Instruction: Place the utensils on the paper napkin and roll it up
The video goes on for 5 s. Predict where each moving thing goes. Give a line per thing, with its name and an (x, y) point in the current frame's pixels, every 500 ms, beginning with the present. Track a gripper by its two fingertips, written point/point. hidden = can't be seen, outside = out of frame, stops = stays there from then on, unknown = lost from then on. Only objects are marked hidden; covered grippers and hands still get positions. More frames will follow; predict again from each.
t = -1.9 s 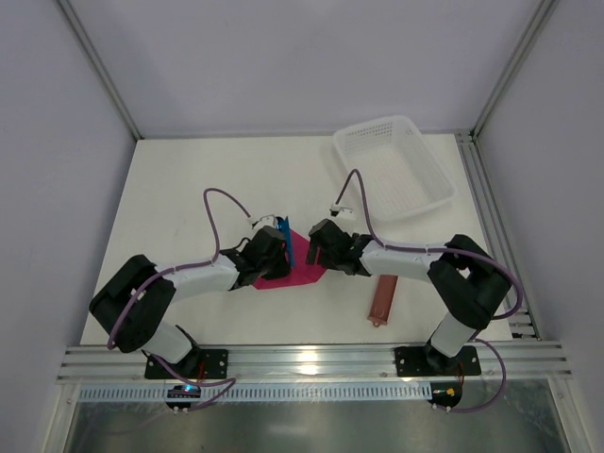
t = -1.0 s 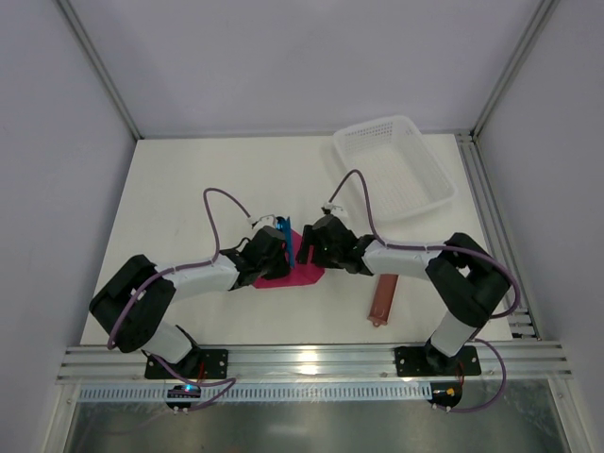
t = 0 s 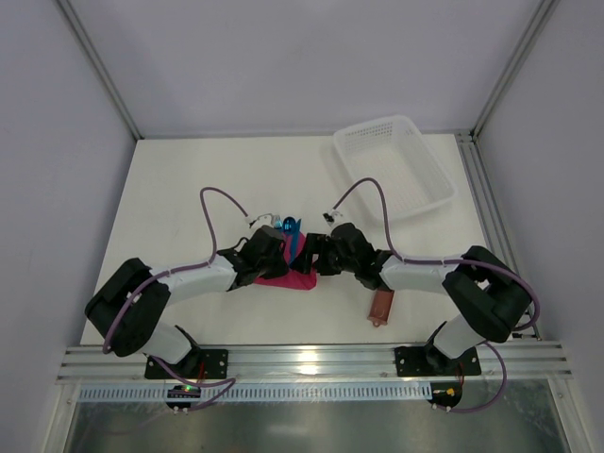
robot's right gripper: (292, 266)/(312, 266) (294, 267)/(314, 265) (305, 273)/(326, 273) (303, 277)/(318, 275) (311, 276)/(311, 276) (304, 274)/(315, 273) (311, 276)/(314, 275) (305, 272)/(308, 272) (304, 281)/(315, 280) (298, 280)/(311, 280) (312, 281)/(314, 281)

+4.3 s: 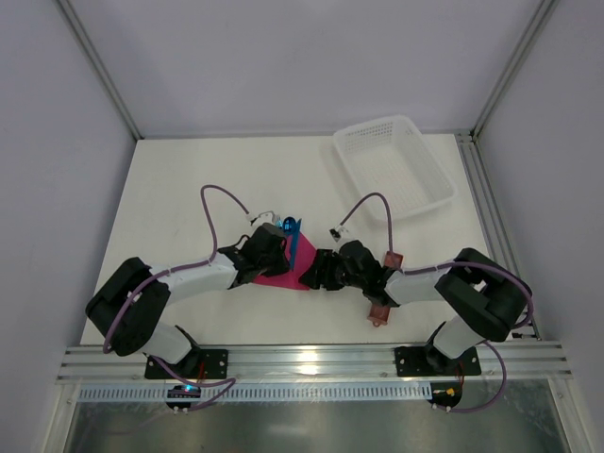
robot's right gripper: (300, 280)/(314, 280) (304, 281)/(311, 281) (312, 275)/(312, 275) (303, 272)/(307, 272) (305, 283)/(312, 283) (298, 286)/(307, 284) (301, 282)/(302, 282) (297, 282)/(302, 281) (296, 281)/(305, 280) (299, 284)/(313, 285) (294, 284)/(306, 287)

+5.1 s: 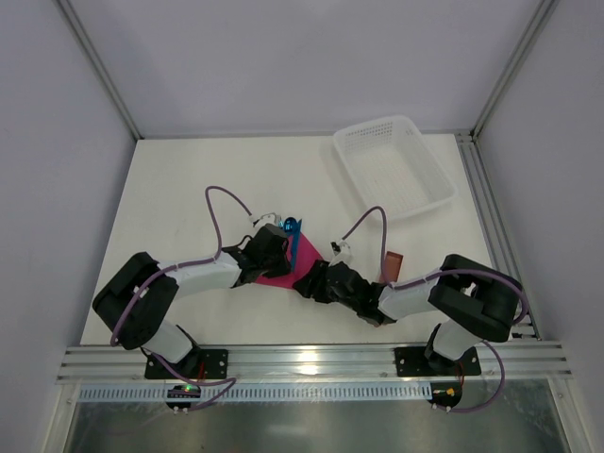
robot's left gripper: (288, 268)/(290, 267) (288, 268)/(290, 267) (289, 268)/(291, 267) (292, 267)/(294, 267) (292, 267)/(294, 267) (291, 267)/(294, 267) (291, 267)/(294, 267) (291, 267)/(294, 267) (291, 267)/(294, 267) (291, 268)/(294, 267) (287, 255)/(293, 254)
robot's right gripper: (294, 285)/(306, 287) (299, 283)/(305, 284) (305, 282)/(306, 282) (298, 277)/(303, 277) (303, 282)/(311, 281) (304, 282)/(310, 282) (303, 281)/(307, 281) (304, 280)/(306, 279) (296, 281)/(301, 280) stops

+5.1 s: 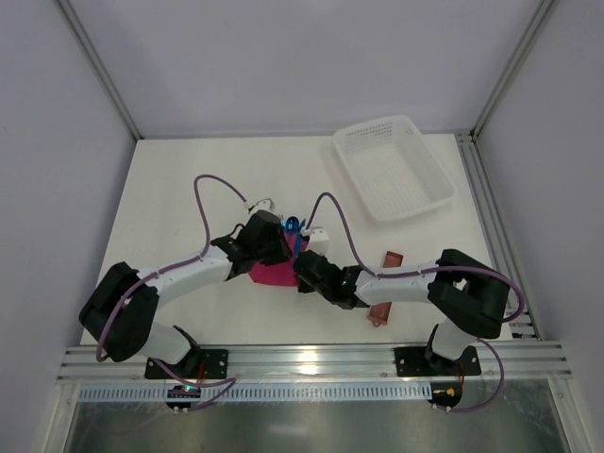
robot's left gripper: (286, 255)/(291, 254) (285, 268)/(289, 267) (289, 269)/(292, 268) (285, 267)/(290, 266) (285, 267)/(289, 266) (282, 264)/(283, 264) (282, 266)/(282, 266) (282, 269)/(283, 269) (265, 253)/(277, 251) (278, 255)/(289, 254) (277, 255)/(288, 254)
robot's right gripper: (297, 276)/(298, 276) (297, 276)/(299, 276) (292, 277)/(298, 275) (288, 277)/(295, 275) (287, 277)/(293, 275) (286, 277)/(293, 275) (286, 278)/(293, 275) (280, 278)/(288, 274) stops

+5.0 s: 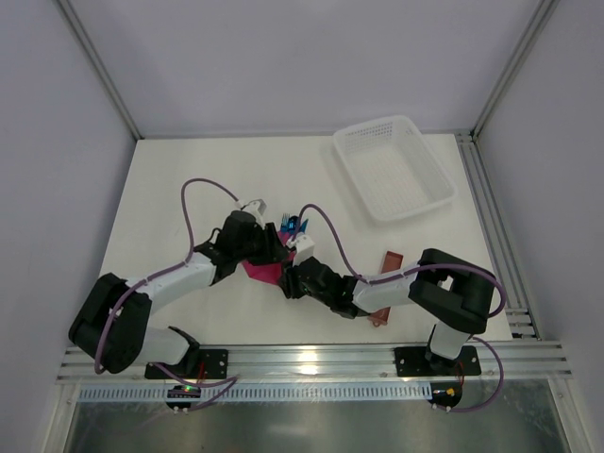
robot's left gripper: (277, 255)/(288, 254) (273, 251)/(285, 251) (273, 254)/(283, 254) (281, 251)/(282, 251) (278, 248)/(278, 248) (275, 249)/(276, 249) (281, 246)/(281, 246) (282, 248)/(282, 247) (282, 247)/(282, 247) (278, 250)/(278, 250) (273, 254)/(273, 254)
robot's right gripper: (278, 281)/(286, 277) (277, 280)/(286, 276) (276, 279)/(284, 274) (278, 280)/(287, 275) (296, 272)/(302, 271) (290, 276)/(292, 275) (268, 277)/(268, 277) (268, 277)/(268, 277) (275, 272)/(276, 272) (282, 271)/(282, 271) (283, 272)/(283, 271)

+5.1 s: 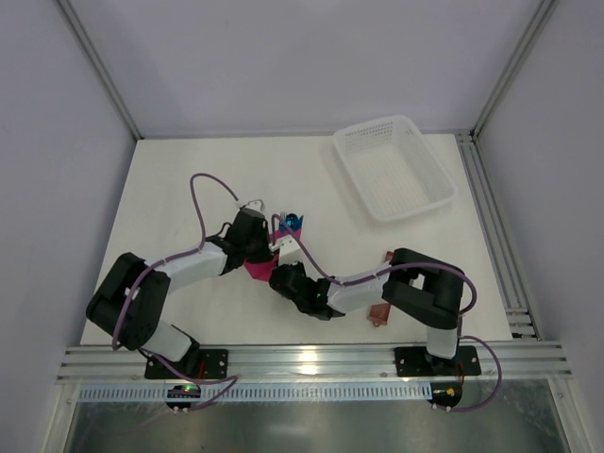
pink paper napkin: (271, 257) (270, 258) (270, 259) (269, 259) (268, 259) (269, 259) (274, 257) (277, 262) (277, 269) stops
blue fork: (281, 238) (280, 238) (279, 239) (279, 239) (279, 239) (279, 239) (286, 237) (277, 242) (276, 247) stops
robot's left gripper: (273, 254)/(273, 254) (271, 256)/(271, 256) (269, 257)/(269, 257) (268, 256)/(269, 256) (257, 254)/(264, 253) (267, 262)/(271, 261) (272, 265)/(275, 264) (273, 274)/(276, 273) (276, 282)/(279, 280) stops
robot's right gripper: (283, 273)/(283, 273) (288, 271)/(288, 271) (287, 273)/(288, 272) (283, 277)/(284, 276) (282, 276)/(283, 276) (283, 276)/(283, 276) (286, 276)/(286, 276) (306, 284)/(307, 284) (295, 278)/(297, 278) (295, 287)/(296, 286) (299, 283)/(300, 282)

